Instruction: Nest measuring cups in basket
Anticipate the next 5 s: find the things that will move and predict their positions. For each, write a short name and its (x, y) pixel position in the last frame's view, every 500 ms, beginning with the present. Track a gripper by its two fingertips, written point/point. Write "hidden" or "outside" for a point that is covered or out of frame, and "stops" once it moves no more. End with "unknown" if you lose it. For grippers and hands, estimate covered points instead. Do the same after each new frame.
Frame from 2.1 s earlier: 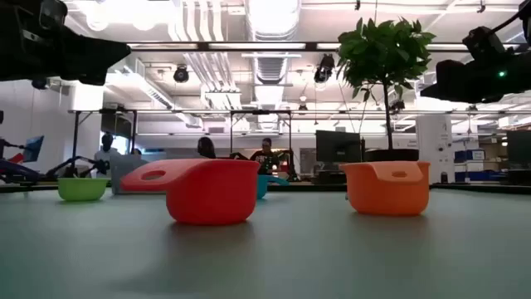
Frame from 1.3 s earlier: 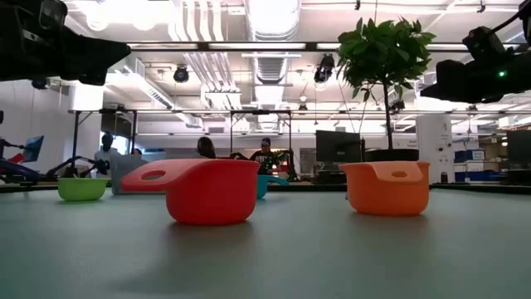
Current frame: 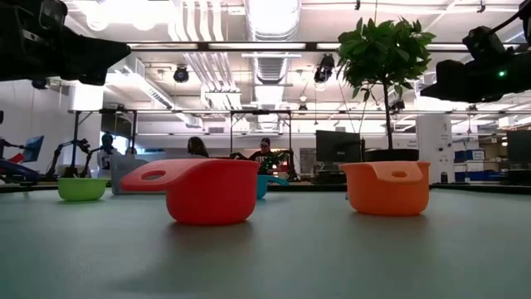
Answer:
robot's left gripper: (128, 51)/(126, 49) (122, 18)/(120, 15) outside outside outside (306, 50)/(307, 47) (350, 98)/(351, 96) (375, 113)/(381, 110) (391, 140)/(402, 140) (386, 159)/(396, 162) (380, 171)/(384, 173)
robot's right gripper: (422, 88)/(423, 88) (417, 83)/(417, 84) (408, 54)/(408, 56) (416, 18)/(415, 20) (422, 6)/(421, 8) stops

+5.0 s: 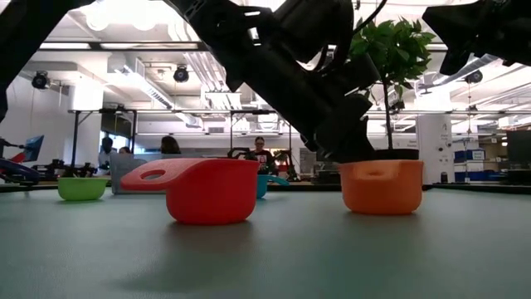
orange measuring cup: (382, 187) (381, 155) (316, 77) (190, 29) (82, 48) (10, 78) (3, 99) hidden hidden hidden hidden
robot's left gripper: (380, 171)/(384, 173) (377, 141)/(378, 141) (317, 62)/(317, 61) (161, 25)/(161, 24) (5, 44)/(7, 44) outside outside outside outside outside outside
robot's right gripper: (421, 9)/(420, 11) (421, 10)/(420, 12) (420, 11)/(419, 13) (417, 19)/(416, 21) stops

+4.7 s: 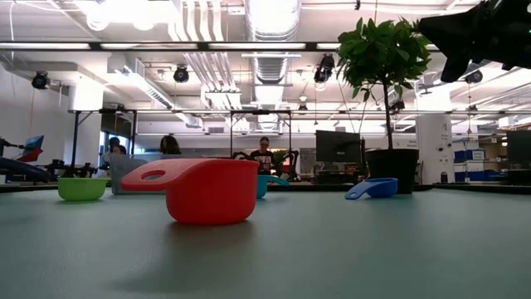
orange measuring cup: hidden hidden hidden (27, 160) (27, 160) (30, 161) (32, 161) (29, 161) (26, 161) (22, 161) (15, 164)
robot's left gripper: outside outside outside outside (77, 98)/(77, 98) (21, 174)/(21, 174) (29, 123)/(29, 123) (2, 100)/(2, 100) (93, 122)/(93, 122) (51, 171)/(51, 171) (11, 165)/(11, 165)
robot's right gripper: (416, 21)/(415, 22) (416, 21)/(415, 22) (416, 21)/(415, 22) (416, 21)/(415, 22) (416, 20)/(415, 21) (416, 20)/(415, 21) (416, 21)/(415, 23) (411, 27)/(410, 29) (400, 31)/(400, 33) (395, 33)/(394, 35) (394, 36)/(394, 37)

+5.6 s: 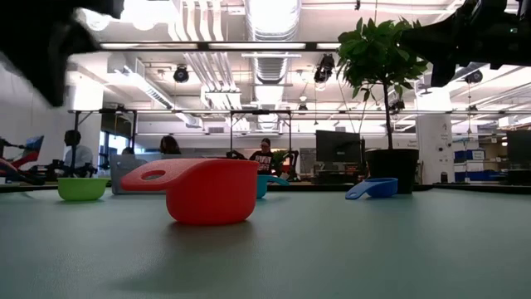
red measuring cup: (202, 189) (202, 189) (202, 189) (202, 189) (205, 190) (207, 191) (216, 184) (249, 149) (159, 100) (54, 86) (30, 111)
robot's left gripper: (59, 106)/(59, 106) (183, 47)/(183, 47) (229, 56)/(229, 56) (264, 100)/(258, 97) (260, 149)/(230, 155) (265, 161)/(243, 164) (255, 168)/(253, 168) (253, 135)/(253, 135) (133, 91)/(133, 91) outside outside
robot's right gripper: (394, 36)/(394, 38) (394, 36)/(394, 37) (395, 33)/(394, 35) (393, 36)/(392, 38) (396, 43)/(396, 45) (396, 44)/(396, 45) (397, 47)/(396, 48) (397, 47)/(396, 48) (397, 47)/(396, 48) (395, 35)/(394, 36) (394, 36)/(393, 38)

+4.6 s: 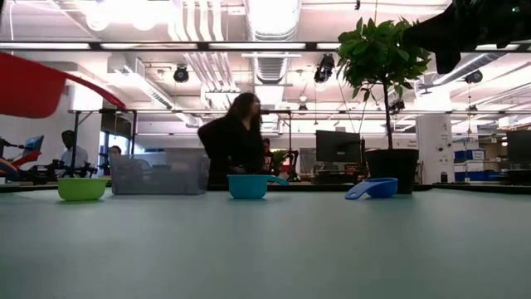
red measuring cup: (33, 85) (29, 118) (24, 151) (24, 167) (28, 160) (29, 159) (29, 159) (29, 160) (30, 160) stops
robot's left gripper: outside outside outside outside outside (55, 91)/(57, 89) (50, 156)/(50, 158) (40, 154)/(39, 155) (22, 149)/(21, 151) (64, 156)/(61, 156) (48, 162)/(44, 164)

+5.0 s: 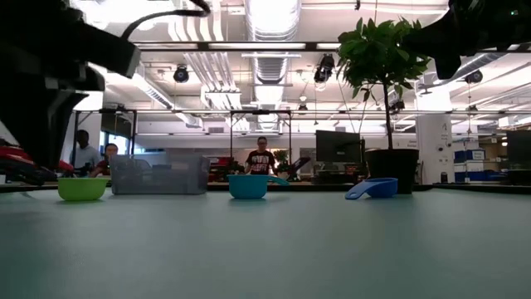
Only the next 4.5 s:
red measuring cup: (33, 159) (34, 158) (34, 158) (34, 158) (34, 158) (31, 157) (25, 155) (19, 153) (21, 153) (26, 156)
robot's left gripper: (48, 162)/(44, 164) (46, 110)/(42, 110) outside outside outside outside outside outside (0, 158)/outside outside
robot's right gripper: (394, 42)/(394, 44) (393, 45)/(393, 46) (355, 48)/(354, 49) (303, 37)/(302, 38) (231, 57)/(232, 58) (159, 63)/(160, 65) (107, 82)/(108, 83) (29, 140)/(31, 141) (29, 159)/(32, 159) (46, 152)/(48, 152)

